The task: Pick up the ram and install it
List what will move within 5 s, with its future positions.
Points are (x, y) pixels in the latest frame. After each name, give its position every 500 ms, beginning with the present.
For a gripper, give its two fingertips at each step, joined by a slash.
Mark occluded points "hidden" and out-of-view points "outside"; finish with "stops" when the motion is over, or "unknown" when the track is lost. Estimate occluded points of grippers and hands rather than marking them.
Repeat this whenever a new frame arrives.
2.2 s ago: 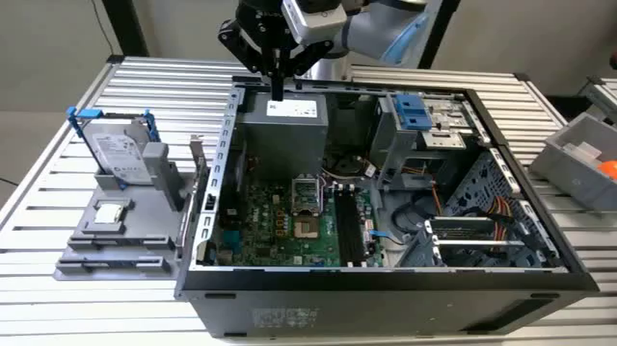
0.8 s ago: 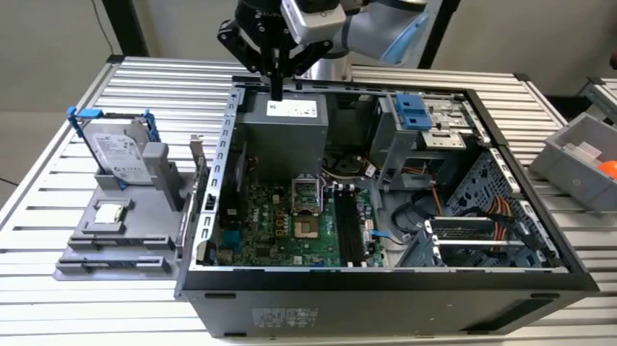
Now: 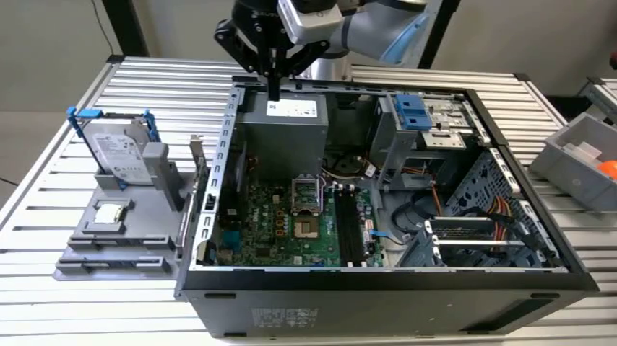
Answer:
gripper: (275, 98)/(275, 98) (272, 97)/(272, 97) (270, 97)/(270, 97) (268, 97)/(268, 97) (265, 97)/(265, 97) (261, 97)/(261, 97) (259, 97)/(259, 97) (257, 97)/(257, 97) (254, 97)/(254, 97) (251, 97)/(251, 97) (245, 97)/(245, 97)

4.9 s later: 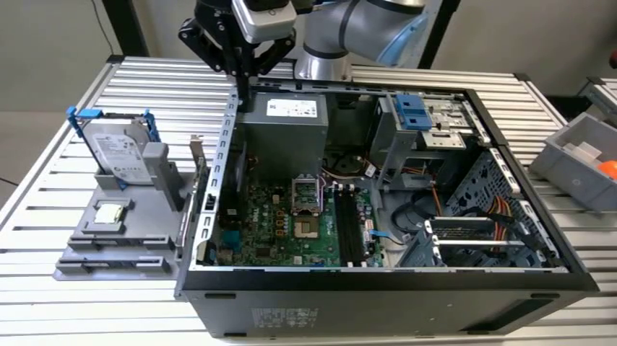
gripper: (246, 97)/(246, 97) (242, 97)/(242, 97) (238, 97)/(238, 97) (234, 97)/(234, 97) (231, 97)/(231, 97) (227, 97)/(227, 97) (223, 96)/(223, 96) (219, 96)/(219, 96) (215, 96)/(215, 96) (211, 96)/(211, 96) (208, 96)/(208, 96)

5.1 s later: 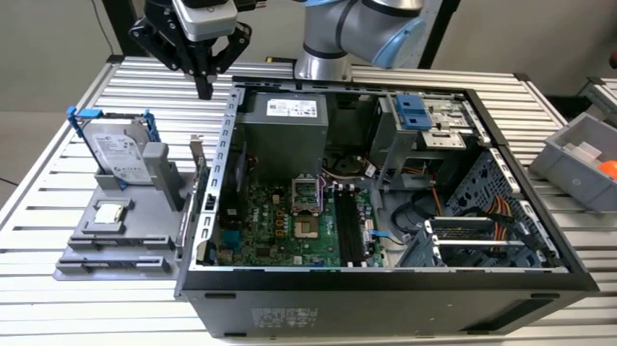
gripper: (207, 96)/(207, 96) (204, 96)/(204, 96) (201, 96)/(201, 96) (199, 96)/(199, 96) (196, 96)/(196, 96) (193, 96)/(193, 96) (190, 96)/(190, 96) (187, 96)/(187, 96) (183, 95)/(183, 95) (178, 95)/(178, 95) (173, 95)/(173, 95)

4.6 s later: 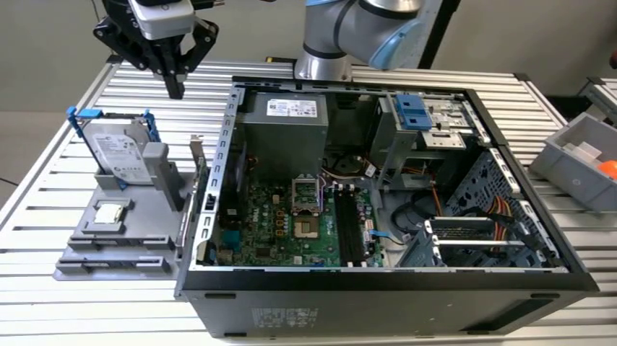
gripper: (177, 95)/(177, 95) (173, 95)/(173, 95) (168, 95)/(168, 95) (164, 95)/(164, 95) (161, 95)/(161, 95) (158, 95)/(158, 95) (155, 95)/(155, 95) (152, 95)/(152, 95) (148, 95)/(148, 95) (145, 95)/(145, 95) (142, 95)/(142, 95)

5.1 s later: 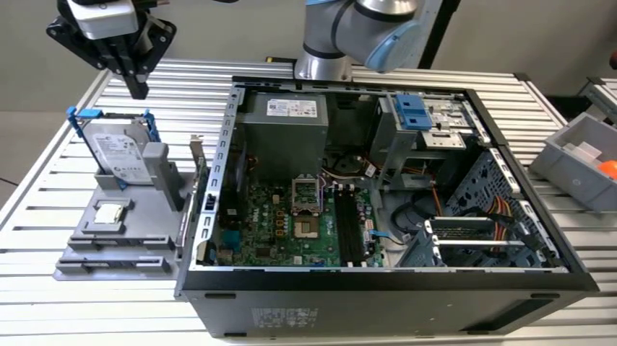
gripper: (141, 95)/(141, 95) (139, 96)/(139, 96) (137, 96)/(137, 96) (134, 96)/(134, 96) (130, 96)/(130, 96) (124, 96)/(124, 96) (118, 96)/(118, 96) (112, 96)/(112, 96) (106, 97)/(106, 97) (101, 97)/(101, 97) (99, 97)/(99, 97)

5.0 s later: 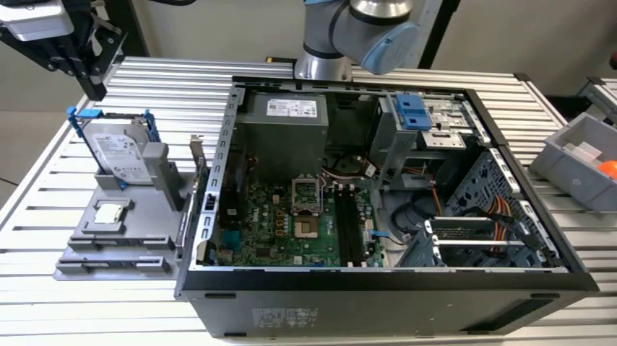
gripper: (99, 97)/(99, 97) (98, 97)/(98, 97) (98, 98)/(98, 98) (96, 101)/(96, 101) (94, 104)/(94, 104) (91, 107)/(91, 107) (89, 110)/(89, 110) (87, 112)/(87, 112) (85, 114)/(85, 114) (83, 116)/(83, 116) (82, 119)/(82, 119)

